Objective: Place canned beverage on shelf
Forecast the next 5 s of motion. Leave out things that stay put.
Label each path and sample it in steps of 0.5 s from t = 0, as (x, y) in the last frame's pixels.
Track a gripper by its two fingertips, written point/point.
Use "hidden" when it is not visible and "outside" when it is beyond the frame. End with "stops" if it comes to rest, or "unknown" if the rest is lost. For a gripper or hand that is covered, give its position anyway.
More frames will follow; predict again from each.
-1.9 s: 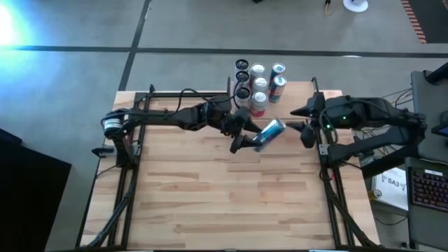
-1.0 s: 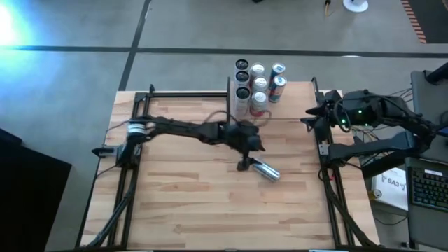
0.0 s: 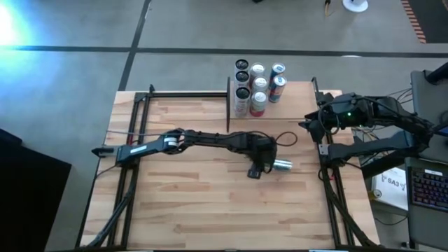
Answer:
blue slim beverage can: (277, 165) (280, 152) (253, 146) (218, 134) (217, 133) (216, 132) (223, 130) (238, 123) (264, 118) (280, 115) (280, 108)
robot's left gripper: (266, 160)/(264, 168) (268, 151)/(266, 159) (248, 148)/(247, 156) (222, 146)/(213, 152) (221, 145)/(212, 150) (221, 146)/(212, 152) (230, 140)/(220, 147) (235, 133)/(230, 139) (230, 133)/(225, 138) (228, 125)/(225, 130) (229, 123)/(226, 129)
robot's right gripper: (298, 125)/(303, 118) (299, 120)/(303, 114) (295, 127)/(297, 120) (258, 130)/(255, 119) (223, 134)/(218, 119) (219, 129)/(215, 118) (222, 127)/(222, 118) (241, 124)/(244, 115) (269, 116)/(273, 107) (284, 119)/(289, 111) (280, 110)/(285, 102)

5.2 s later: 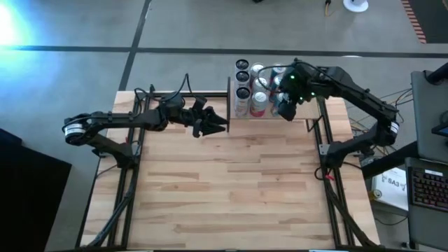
robot's left gripper: (229, 123)/(226, 129) (228, 123)/(226, 130) (228, 121)/(226, 128) (228, 121)/(226, 128) (225, 114)/(223, 122) (225, 100)/(224, 110) (196, 111)/(196, 117) (178, 130)/(178, 131) (181, 140)/(181, 140) (170, 138)/(170, 138) (174, 136)/(174, 136)
robot's right gripper: (279, 105)/(284, 97) (278, 104)/(282, 96) (277, 105)/(282, 95) (277, 103)/(282, 93) (288, 99)/(296, 90) (279, 100)/(281, 96) (251, 132)/(251, 132) (255, 138)/(255, 138) (263, 146)/(263, 146) (272, 148)/(272, 148) (276, 156)/(276, 156)

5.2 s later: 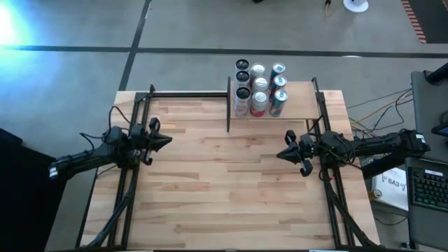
robot's left gripper: (173, 139)/(173, 139) (173, 140)/(173, 140) (174, 140)/(174, 141) (177, 141)/(177, 141) (178, 141)/(178, 141) (179, 142)/(179, 142) (179, 142)/(179, 142) (181, 136)/(181, 136) (181, 135)/(181, 135) (186, 141)/(186, 141) (181, 142)/(181, 142)
robot's right gripper: (276, 156)/(276, 156) (278, 150)/(278, 150) (286, 150)/(286, 150) (286, 150)/(286, 150) (286, 151)/(286, 151) (285, 152)/(285, 152) stops

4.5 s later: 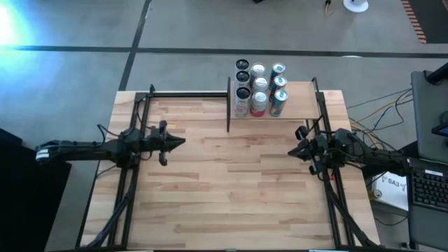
robot's left gripper: (186, 141)/(186, 141) (181, 142)/(181, 142) (178, 143)/(178, 143) stops

